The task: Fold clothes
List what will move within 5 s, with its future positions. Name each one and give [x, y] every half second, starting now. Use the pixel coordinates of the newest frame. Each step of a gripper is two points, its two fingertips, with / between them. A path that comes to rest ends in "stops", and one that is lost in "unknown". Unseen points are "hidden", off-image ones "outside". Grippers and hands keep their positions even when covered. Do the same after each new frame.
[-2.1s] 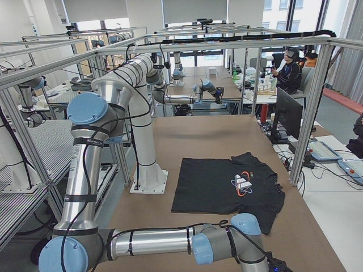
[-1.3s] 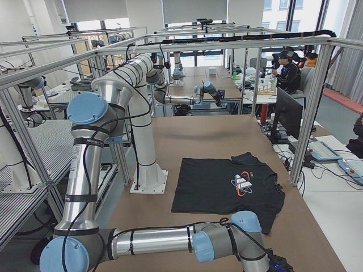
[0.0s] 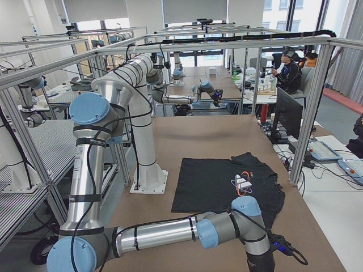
left gripper: [216, 107]/[220, 107] [219, 110]/[222, 110] [224, 114]/[227, 113] [234, 119]/[236, 119] [241, 127]/[244, 127] [247, 134]/[249, 133] [248, 137]/[250, 137] [249, 141]/[251, 140] stops
right gripper: outside outside outside [281, 269]/[287, 265] [278, 252]/[284, 249] [273, 240]/[278, 238] [270, 240]/[275, 238] [266, 240]/[272, 238] [264, 239]/[269, 238] [264, 236]/[269, 234] [265, 230]/[270, 229]

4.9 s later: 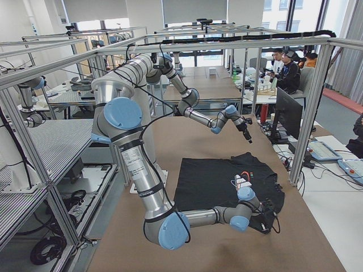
right gripper: [265, 233]/[269, 231] [267, 223]/[271, 221] [266, 228]/[271, 227] [266, 234]/[271, 233] [266, 239]/[271, 238] [265, 230]/[268, 229] [263, 219]/[265, 218] [260, 209]/[263, 208] [257, 199]/[260, 197] [256, 191]/[259, 189] [261, 193]/[264, 191]

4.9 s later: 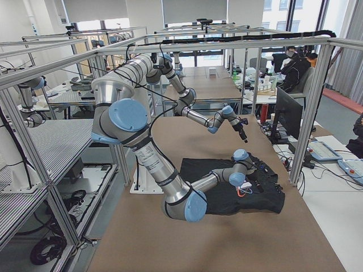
left gripper: [245, 143]/[248, 142] [245, 148]/[248, 147] [246, 153]/[248, 152] [246, 155]/[248, 153] [246, 155]/[248, 154] [246, 155]/[249, 154] [248, 154]/[250, 153] [249, 154]/[251, 154] [247, 165]/[249, 164] [248, 165]/[250, 164] [250, 164]/[252, 163]
right gripper: [260, 192]/[264, 190] [262, 194]/[265, 193] [263, 196]/[267, 195] [263, 198]/[267, 196] [263, 200]/[267, 198] stops

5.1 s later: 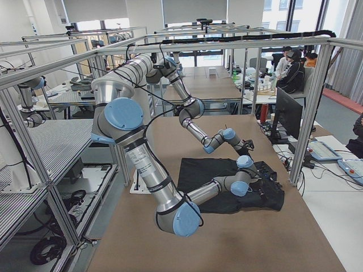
left gripper: [251, 164]/[253, 163] [238, 153]/[240, 152] [226, 144]/[228, 142] [214, 145]/[216, 144] [206, 145]/[208, 145] [203, 145]/[206, 145] [202, 147]/[204, 146] [202, 148]/[204, 147] [201, 149]/[203, 149] [195, 153]/[197, 152] [189, 156]/[192, 156]
right gripper: [263, 201]/[267, 199] [250, 203]/[254, 201] [237, 204]/[241, 203] [215, 206]/[219, 205] [195, 206]/[199, 205] [182, 207]/[186, 206] [175, 212]/[179, 211] stops

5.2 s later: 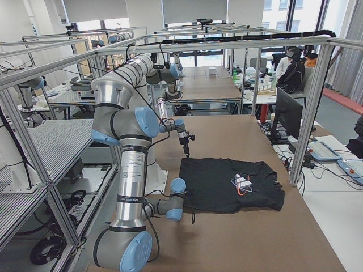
black printed T-shirt: [228, 186] [228, 186] [228, 186] [228, 185] [227, 184] [221, 184] [215, 183] [209, 183] [212, 183] [217, 183] [221, 183]
left gripper: [187, 158]/[189, 158] [185, 159]/[188, 158] [184, 159]/[187, 158] [184, 157]/[186, 157] [183, 154]/[185, 153] [184, 150]/[185, 150] [184, 146]/[186, 146] [184, 143]/[186, 143] [193, 141]/[194, 141] [202, 139]/[204, 139] [212, 139]/[213, 139]
right gripper: [175, 211]/[177, 211] [175, 211]/[177, 211] [175, 211]/[177, 211] [176, 208]/[178, 208] [177, 203]/[179, 203] [176, 199]/[177, 198] [174, 195]/[176, 194] [173, 190]/[174, 190] [186, 189]/[187, 188] [201, 187]/[203, 186] [216, 189]/[218, 188]

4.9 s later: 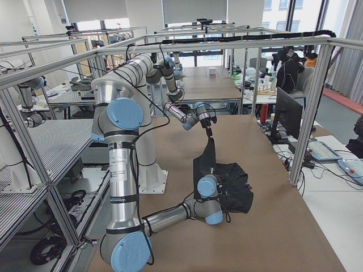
left gripper: [210, 138]/[212, 138] [218, 143]/[220, 142] [222, 146]/[225, 145] [225, 147]/[227, 145] [227, 147]/[230, 145] [229, 144]/[232, 141] [230, 141]/[234, 137] stops
right gripper: [213, 186]/[215, 185] [225, 199]/[227, 199] [232, 205]/[234, 205] [234, 206]/[236, 205] [234, 207]/[237, 205] [224, 210]/[228, 208] [214, 212]/[218, 211] [202, 212]/[205, 211] [197, 213]/[201, 212] stops

